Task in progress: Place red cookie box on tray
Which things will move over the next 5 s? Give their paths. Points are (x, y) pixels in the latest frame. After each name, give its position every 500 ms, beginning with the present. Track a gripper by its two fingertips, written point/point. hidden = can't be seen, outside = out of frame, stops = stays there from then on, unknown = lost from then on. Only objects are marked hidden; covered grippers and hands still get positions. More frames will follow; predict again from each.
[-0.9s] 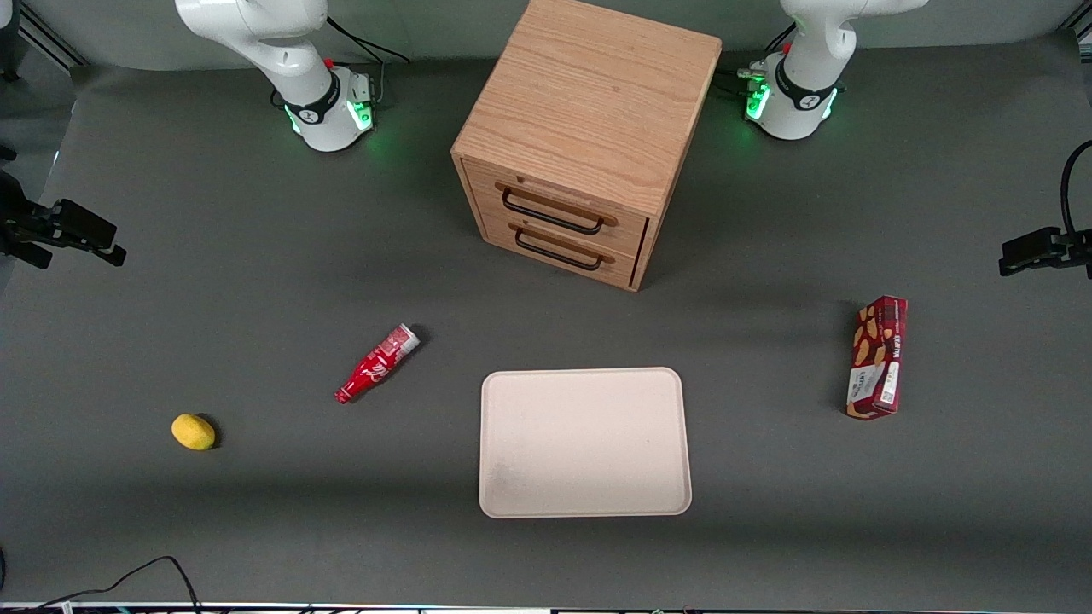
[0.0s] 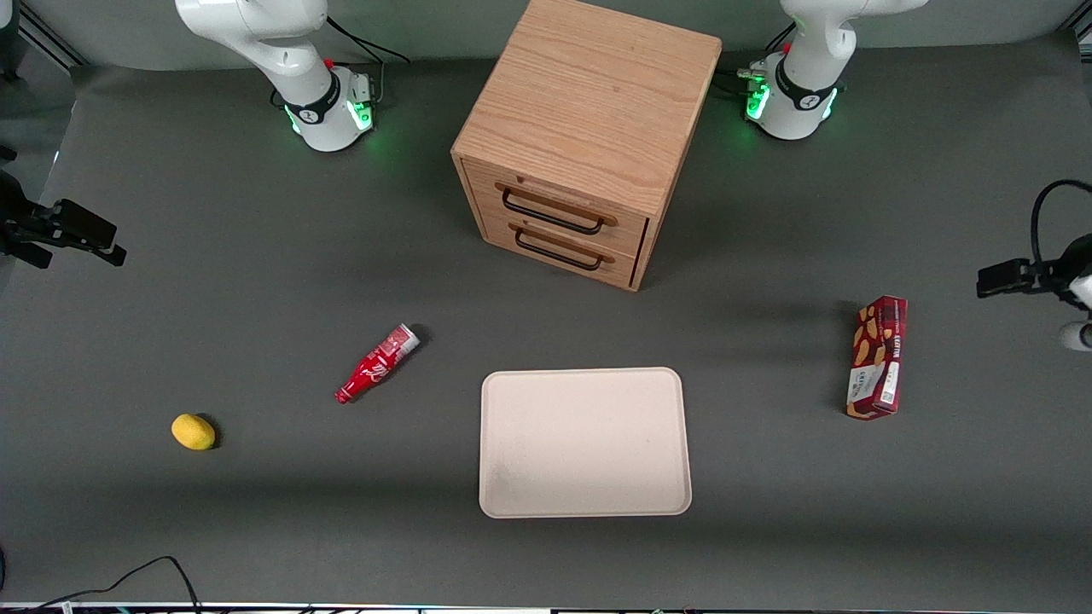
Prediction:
red cookie box: (877, 358) (877, 358) (877, 358) (877, 358) (877, 358) (878, 358) (880, 360) (911, 342) (925, 320) (773, 342) (688, 402)
gripper: (982, 291)/(1057, 294) (940, 336)/(1004, 344) (895, 357)/(951, 366) (868, 368)/(920, 377) (864, 370)/(915, 379) (874, 375)/(897, 379) (881, 378)/(886, 379) (917, 362)/(922, 363) (956, 338)/(962, 339) (771, 364)/(776, 364) (678, 428)/(683, 429)

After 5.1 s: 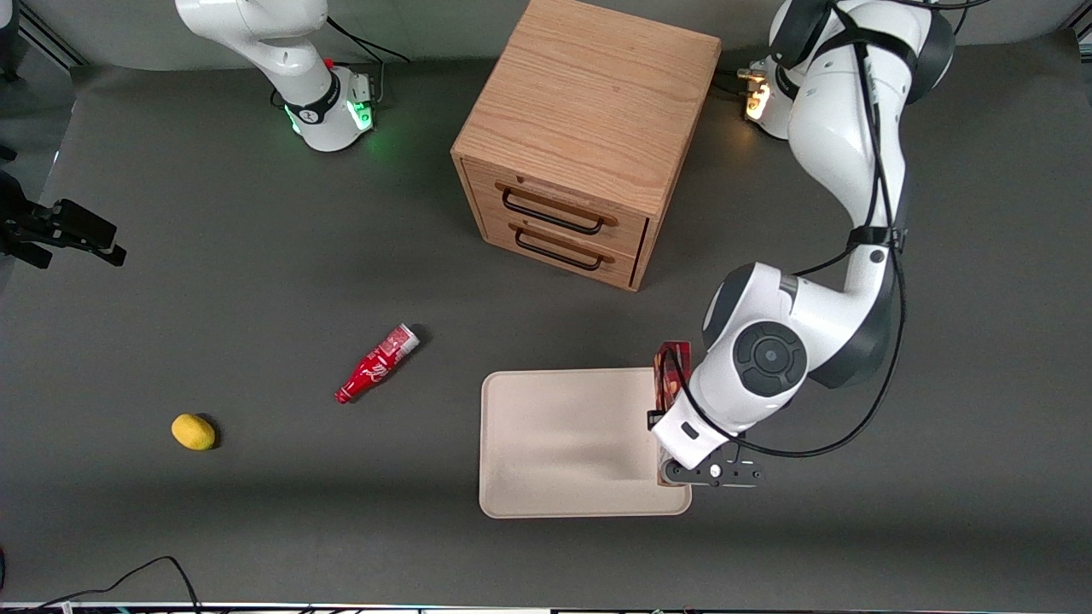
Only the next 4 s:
red cookie box: (676, 414) (659, 429) stops
gripper: (675, 435)/(680, 435) (659, 450)/(663, 450) (650, 455)/(666, 455) (633, 454)/(683, 455) (635, 453)/(685, 455) (691, 422)/(752, 423) (851, 347)/(924, 347) (963, 240)/(1044, 246) (983, 214)/(1069, 219)

